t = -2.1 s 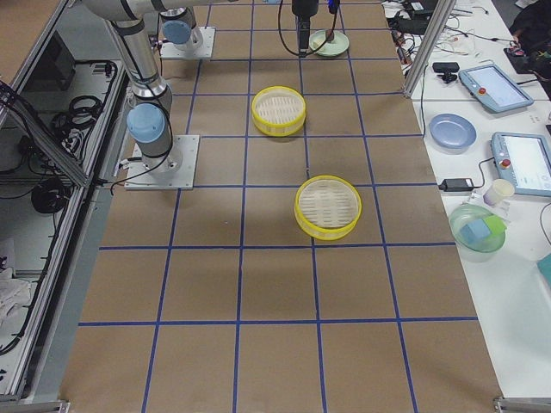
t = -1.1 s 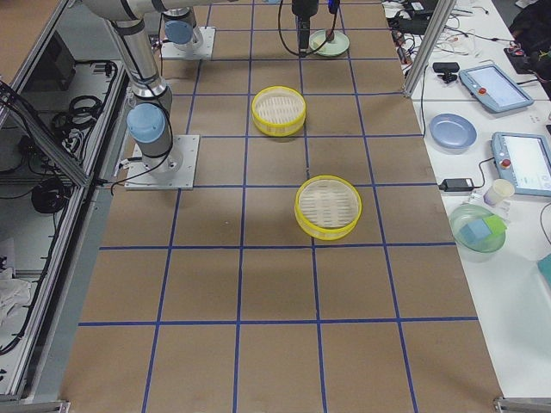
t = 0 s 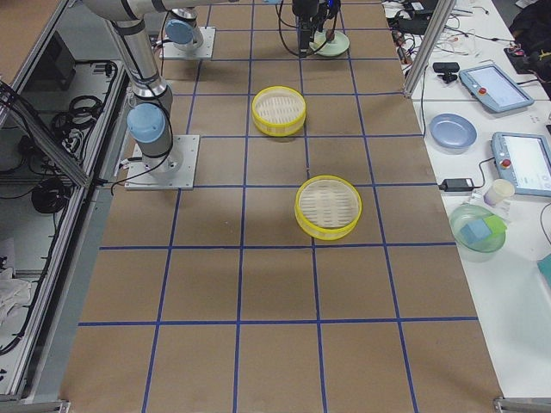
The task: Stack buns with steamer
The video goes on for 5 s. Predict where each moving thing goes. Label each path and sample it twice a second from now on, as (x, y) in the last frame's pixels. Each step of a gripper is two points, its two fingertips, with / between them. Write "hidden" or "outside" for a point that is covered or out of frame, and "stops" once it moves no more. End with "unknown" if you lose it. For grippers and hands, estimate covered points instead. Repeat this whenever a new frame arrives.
yellow steamer basket: (328, 207) (328, 207) (328, 207) (328, 207) (327, 208) (326, 209) (310, 207) (302, 188) (293, 150) (286, 120) (282, 111)
white bun: (319, 39) hidden hidden hidden hidden (288, 84) (282, 88) hidden hidden hidden hidden
left gripper: (303, 57)/(303, 52) (312, 92)/(313, 86) (321, 126)/(323, 120) (327, 161)/(331, 153) (324, 193)/(327, 185) (321, 225)/(324, 218) (321, 235)/(322, 231) (316, 213)/(317, 210) (304, 173)/(306, 169) (295, 140)/(297, 136) (291, 130)/(292, 126)
right gripper: (315, 33)/(323, 31) (318, 31)/(324, 30) (320, 30)/(326, 30) (320, 33)/(325, 33) (306, 54)/(310, 52) (292, 76)/(295, 71) (281, 87)/(284, 82) (283, 83)/(285, 78) (290, 71)/(293, 67) (299, 59)/(301, 56) (308, 48)/(311, 44)

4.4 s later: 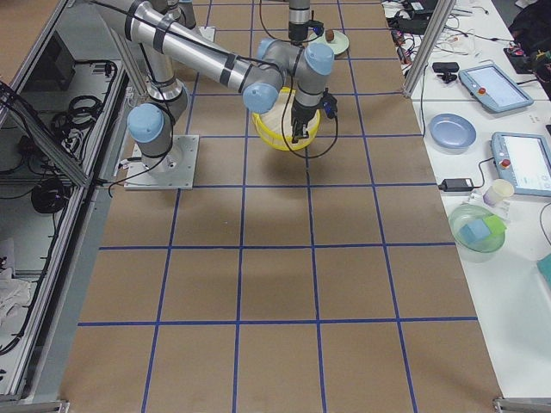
yellow steamer basket: (287, 122) (283, 113) (279, 104) (277, 97) stops
brown bun: (330, 35) (330, 35) (330, 35) (330, 35) (331, 33) (331, 32) (323, 41) (313, 51) (303, 61) (290, 73) (278, 84)
left gripper: (296, 142)/(298, 139) (292, 132)/(293, 129) (288, 122)/(289, 119) (284, 115)/(285, 111) (286, 116)/(287, 111) (287, 117)/(288, 111) (290, 99)/(291, 94) (293, 80)/(294, 75) (296, 61)/(297, 56) stops
right gripper: (296, 62)/(299, 59) (306, 51)/(308, 47) (316, 40)/(318, 35) (324, 31)/(326, 26) (327, 32)/(329, 27) (329, 33)/(331, 28) (321, 41)/(324, 38) (311, 50)/(315, 48) (301, 59)/(306, 58) (287, 66)/(296, 68) (277, 70)/(288, 75)

